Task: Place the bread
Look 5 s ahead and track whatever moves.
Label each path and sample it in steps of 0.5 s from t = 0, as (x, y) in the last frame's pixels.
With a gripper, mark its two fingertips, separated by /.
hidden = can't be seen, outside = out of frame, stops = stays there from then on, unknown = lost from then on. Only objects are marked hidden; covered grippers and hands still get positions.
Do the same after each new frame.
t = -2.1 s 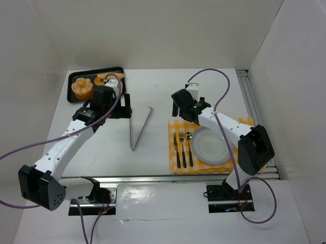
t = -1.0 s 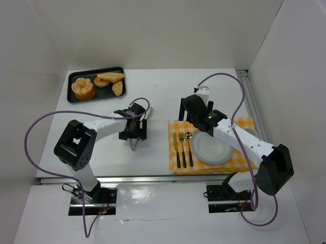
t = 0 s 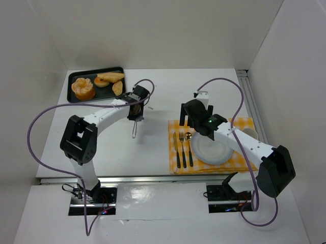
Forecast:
metal tongs: (138, 116) (127, 103) (119, 93) (110, 86) (110, 88) (110, 90) (122, 100) (169, 133) (194, 143) (186, 135) (150, 110)
oval bread roll: (118, 88) hidden hidden (118, 88) (118, 88) (117, 83) (134, 88) (194, 125) (217, 140) stops
robot's left gripper: (136, 120)/(138, 120) (124, 109)/(131, 109) (116, 101)/(123, 100) (109, 96)/(116, 94) (110, 100)/(118, 97) (112, 96)/(115, 94) (114, 104)/(117, 103) (170, 140)/(173, 141) (190, 148)/(194, 150) (188, 144)/(194, 147) (145, 112)/(151, 113)
robot's right gripper: (184, 119)/(202, 120) (185, 118)/(202, 119) (184, 118)/(202, 119) (183, 117)/(201, 118) (183, 117)/(201, 118) (183, 117)/(201, 118) (185, 108)/(203, 110) (206, 79)/(227, 87) (209, 82)/(229, 90) stops

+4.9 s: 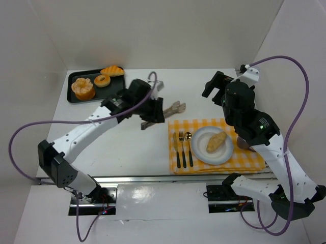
metal tongs: (164, 115) (96, 90) (90, 84) (91, 86) (92, 89) (91, 89) (87, 84) (101, 88) (161, 118) (187, 138) (195, 146)
large round orange bread: (83, 88) (83, 88) (83, 88) (83, 88) (83, 88) (83, 88) (77, 80) (95, 77) (171, 105) (199, 124) (206, 133)
robot's left gripper: (158, 119)/(165, 121) (92, 98)/(99, 96) (89, 90)/(97, 88) (89, 94)/(98, 93) (90, 96)/(98, 95) (93, 96)/(96, 96) (88, 90)/(90, 90) (99, 84)/(100, 83) (160, 127)/(162, 127) (187, 142)/(189, 143) (193, 150)/(195, 151)
robot's right gripper: (208, 83)/(228, 91) (204, 87)/(225, 94) (201, 87)/(221, 94) (200, 87)/(220, 94) (199, 88)/(219, 94) (197, 88)/(217, 94) (196, 88)/(216, 94) (197, 87)/(217, 93) (215, 78)/(236, 87) (223, 79)/(244, 89) (223, 79)/(243, 89)

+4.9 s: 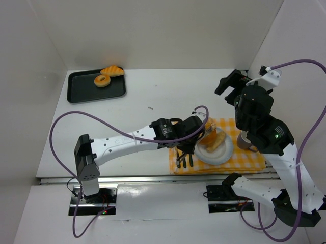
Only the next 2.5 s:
metal tongs: (195, 146) (197, 145) (198, 144) (159, 126) (144, 120) (149, 124)
large round orange bread: (206, 132) (208, 135) (210, 138) stops
robot's left gripper: (192, 149)/(193, 150) (193, 150)/(200, 154) (191, 145)/(200, 150) (162, 130)/(169, 132) (140, 122)/(147, 122) (140, 127)/(155, 127)
robot's right gripper: (223, 79)/(244, 89) (222, 79)/(242, 89) (221, 79)/(242, 89) (219, 80)/(240, 89) (213, 82)/(233, 90) (191, 99)/(211, 102)

